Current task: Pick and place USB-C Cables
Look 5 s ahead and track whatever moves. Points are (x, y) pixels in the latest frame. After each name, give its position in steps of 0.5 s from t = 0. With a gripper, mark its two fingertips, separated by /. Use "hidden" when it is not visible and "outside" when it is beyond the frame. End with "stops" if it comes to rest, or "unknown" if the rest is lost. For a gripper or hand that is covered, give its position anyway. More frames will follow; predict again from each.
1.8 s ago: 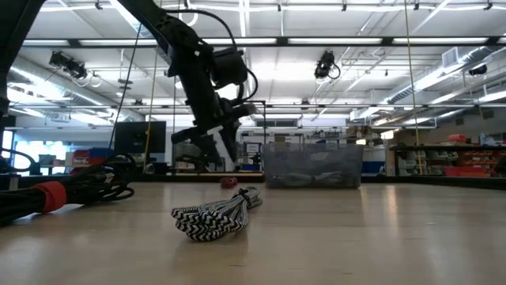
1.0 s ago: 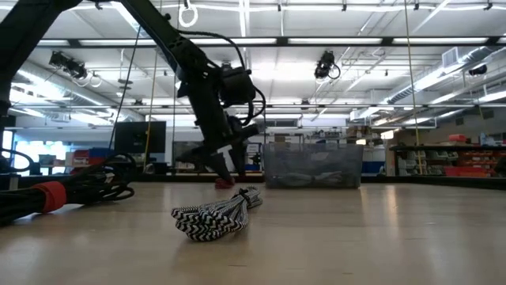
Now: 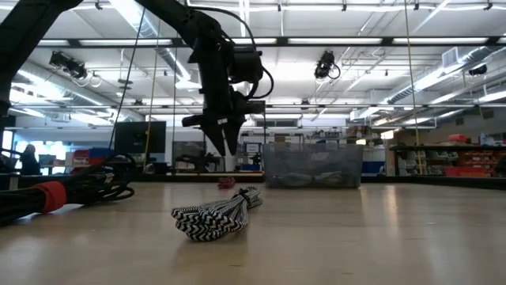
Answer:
red cable bundle: (226, 183) (226, 183) (226, 183) (228, 183) (236, 182) (224, 159) (218, 116) (228, 99) stops
robot's left gripper: (224, 156)/(233, 155) (238, 153)/(247, 151) (221, 169)/(231, 169) (222, 181)/(241, 180) (230, 191)/(242, 190) (211, 175)/(213, 175) (215, 110)/(217, 110) (224, 100)/(225, 100) (218, 102)/(219, 102) (218, 102)/(220, 101) (222, 100)/(223, 100)
robot's right gripper: outside outside outside outside outside outside (379, 5)/(379, 5) (380, 139)/(380, 139) (346, 137)/(346, 137) (355, 120)/(355, 120) (372, 159)/(372, 159)

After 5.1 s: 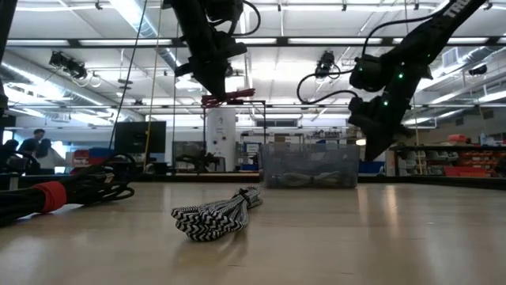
red cable bundle: (227, 98) (227, 98) (235, 97) (262, 102) (278, 123) (280, 146) (281, 169) stops
translucent plastic bin: (310, 165) (300, 165) (286, 165) stops
white cable bundle: (309, 179) (302, 179) (292, 179) stops
robot's left gripper: (222, 100)/(223, 100) (222, 100)/(223, 100) (233, 95)/(235, 95) (260, 111)/(262, 110) (258, 136)/(258, 136) (274, 136)/(275, 136) (274, 136)/(281, 133) (258, 96)/(267, 93) (242, 28)/(252, 22) (234, 5)/outside (224, 8)/(234, 2)
robot's right gripper: (367, 162)/(367, 162) (335, 159)/(335, 159) (318, 135)/(318, 135) (331, 85)/(331, 85) (335, 79)/(335, 79) (334, 79)/(334, 79) (334, 78)/(334, 78) (337, 52)/(337, 56) (357, 81)/(356, 85) (351, 104)/(349, 108) (326, 124)/(320, 129)

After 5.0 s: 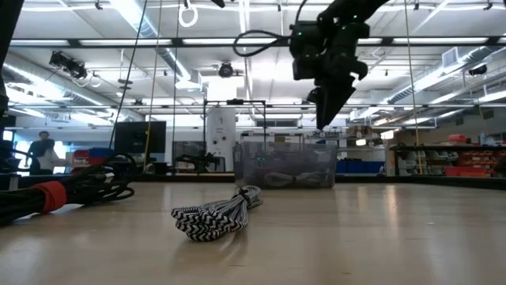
red cable bundle: (281, 171) (282, 171) (282, 171) (281, 170) (275, 168) (260, 165) (270, 168) stops
translucent plastic bin: (286, 165) (286, 165) (287, 164) (287, 163) (282, 162) (266, 159) (276, 161) stops
white cable bundle: (293, 179) (293, 179) (293, 179) (291, 178) (284, 176) (265, 173) (278, 178) stops
robot's left gripper: (224, 8)/(234, 2) (222, 10)/(231, 4) (220, 11)/(230, 5) (220, 11)/(230, 5) (220, 11)/(229, 5) (220, 11)/(229, 5) (220, 11)/(229, 6) (220, 11)/(229, 5) (212, 31)/(223, 25) (143, 89)/(165, 90) (61, 92)/(101, 92)
robot's right gripper: (326, 124)/(320, 129) (318, 144)/(312, 148) (312, 153)/(306, 157) (310, 156)/(309, 157) (298, 152)/(297, 153) (271, 146)/(272, 147) (293, 150)/(293, 150) (290, 117)/(288, 120) (310, 29)/(308, 36) outside outside

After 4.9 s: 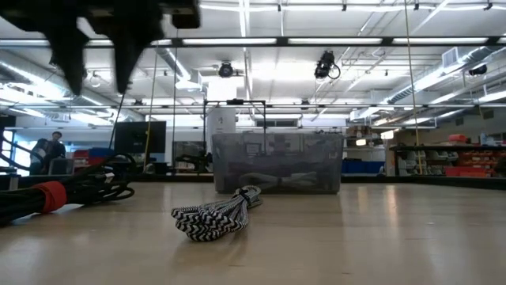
black cable bundle with red strap: (63, 192) (63, 192) (62, 192) (58, 193) (60, 194) (65, 195) (115, 133) (192, 69) (244, 86) (281, 98) (285, 124)
robot's left gripper: (79, 94)/(119, 92) (103, 113)/(134, 112) (68, 157)/(104, 161) (35, 165)/(73, 174) (34, 184)/(75, 193) (50, 214)/(76, 220) (119, 135)/(125, 136) (235, 63)/(236, 62) (252, 91)/(251, 90) (290, 97)/(290, 96) (292, 131)/(291, 129)

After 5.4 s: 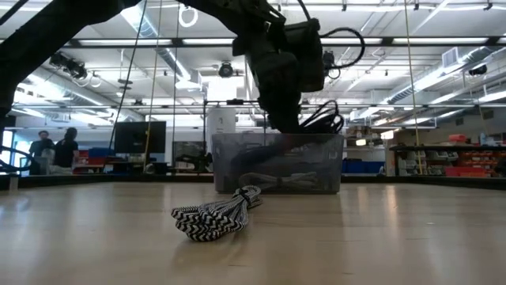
black cable bundle with red strap: (287, 143) (283, 151) (281, 157) stops
dark green braided cable bundle: hidden hidden hidden hidden hidden hidden hidden (499, 195) (501, 193) (500, 194) (489, 196)
robot's left gripper: (298, 144)/(298, 143) (276, 158)/(276, 153) (277, 134)/(284, 127) (255, 62)/(263, 54) (204, 31)/(212, 28) (185, 29)/(188, 28) (197, 26)/(202, 24) (204, 24)/(210, 21) stops
robot's right gripper: outside outside outside (419, 31)/(419, 39) (435, 57)/(441, 75) outside outside outside outside (504, 208)/outside outside

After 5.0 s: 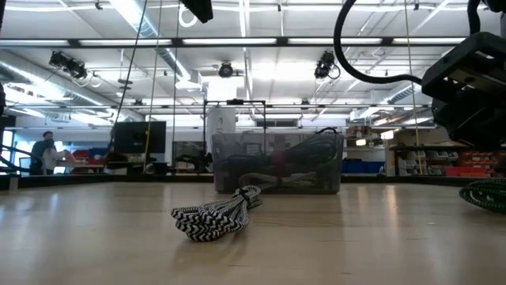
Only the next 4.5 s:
dark green braided cable bundle: (489, 196) (451, 108) (384, 76) (325, 65) (282, 96) (281, 122) (280, 144) (282, 151) (285, 158) (285, 158)
robot's left gripper: (206, 23)/(211, 20) (206, 23)/(211, 20) (201, 25)/(206, 22) (187, 31)/(191, 29) (186, 31)/(191, 29) (187, 31)/(192, 29) (187, 31)/(193, 28) (187, 30)/(193, 28) (185, 31)/(192, 27) (185, 30)/(197, 25)
robot's right gripper: outside (419, 120)/(421, 123) (319, 9)/(319, 11) (317, 66)/(317, 68) (277, 93)/(276, 94) (278, 117)/(277, 118) (271, 135)/(270, 135) (275, 132)/(271, 137) (294, 43)/(293, 54) outside

